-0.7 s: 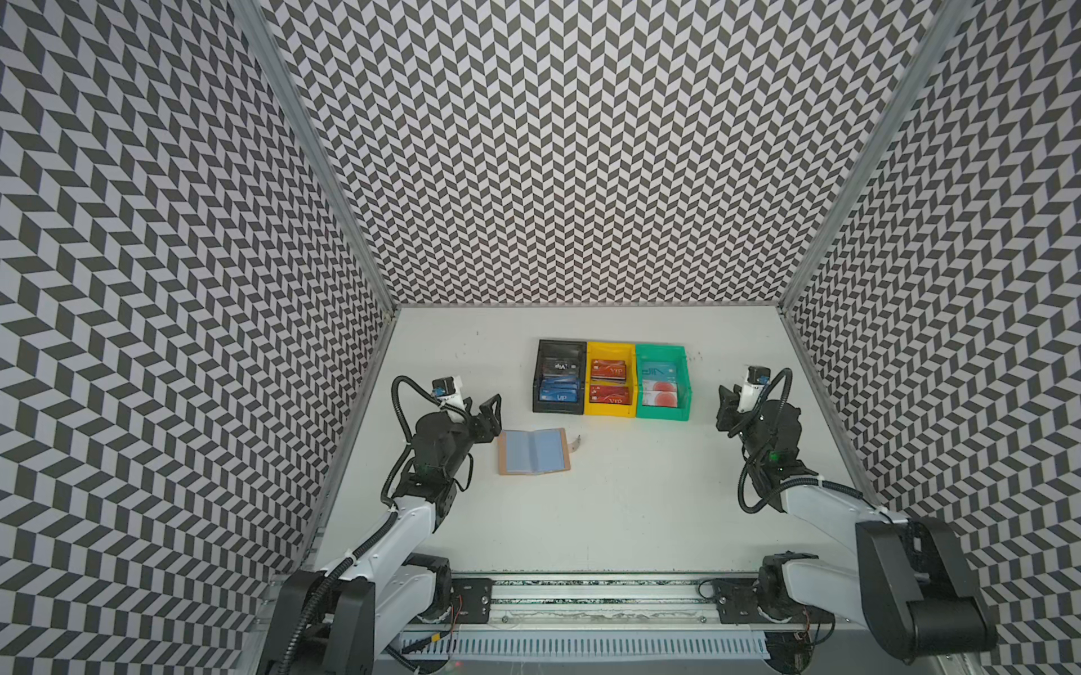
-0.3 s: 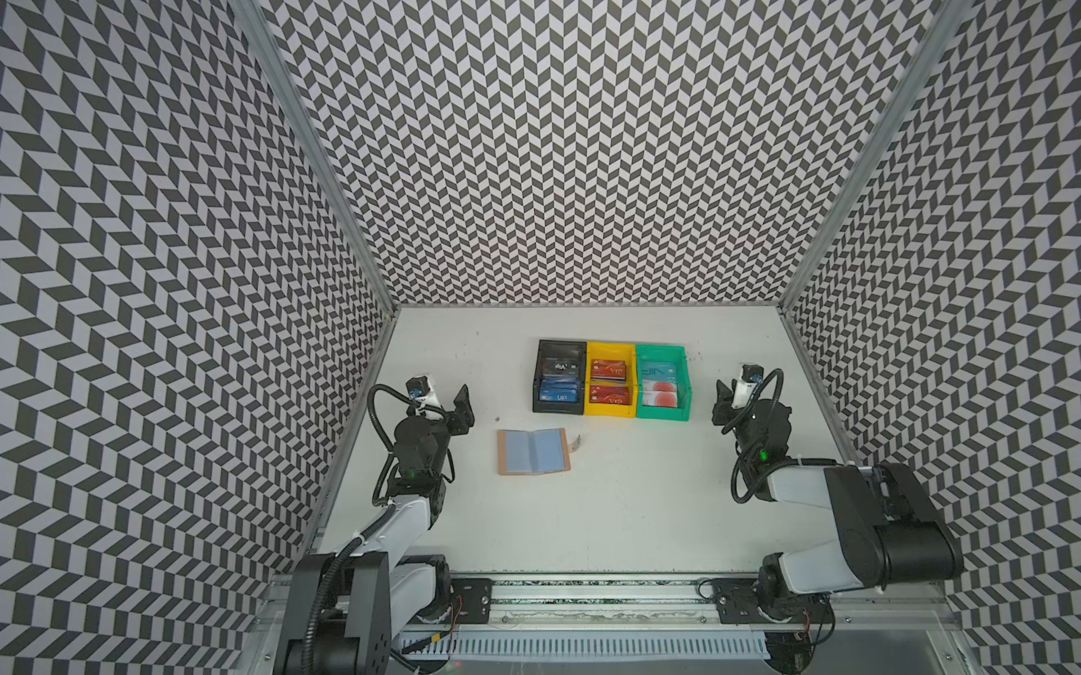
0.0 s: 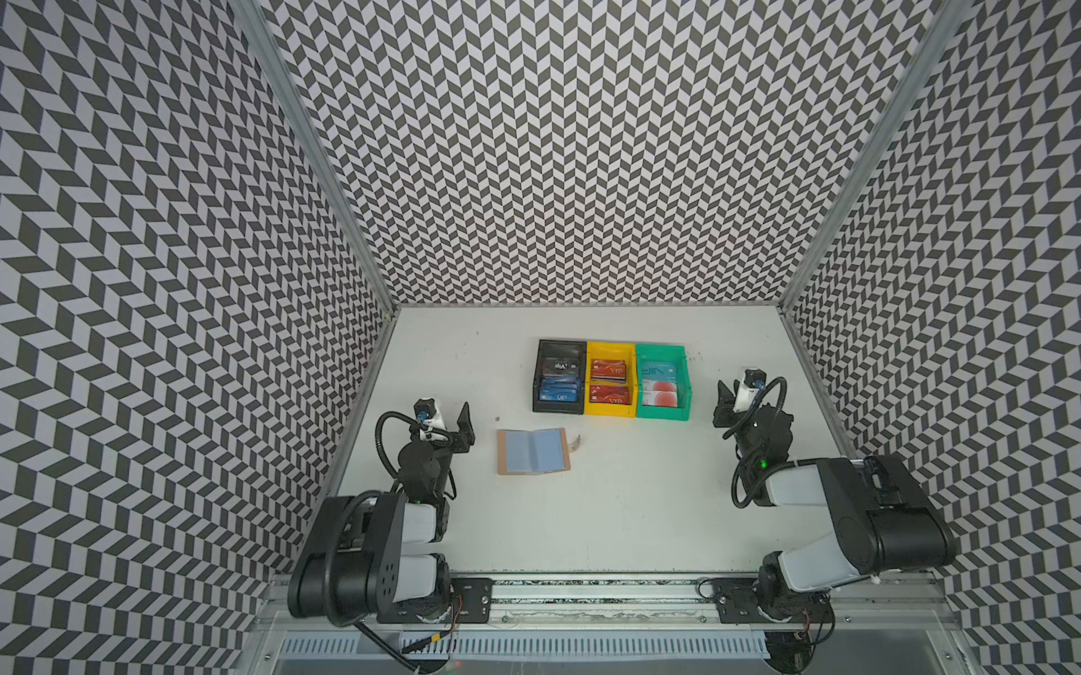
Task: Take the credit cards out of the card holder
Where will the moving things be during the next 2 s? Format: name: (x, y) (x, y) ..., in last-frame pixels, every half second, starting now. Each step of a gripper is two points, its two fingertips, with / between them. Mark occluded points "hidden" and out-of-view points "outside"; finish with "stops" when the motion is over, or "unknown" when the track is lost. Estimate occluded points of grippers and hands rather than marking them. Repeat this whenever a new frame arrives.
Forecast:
robot's left gripper: (434, 406)/(465, 404) (435, 379)/(477, 378) stops

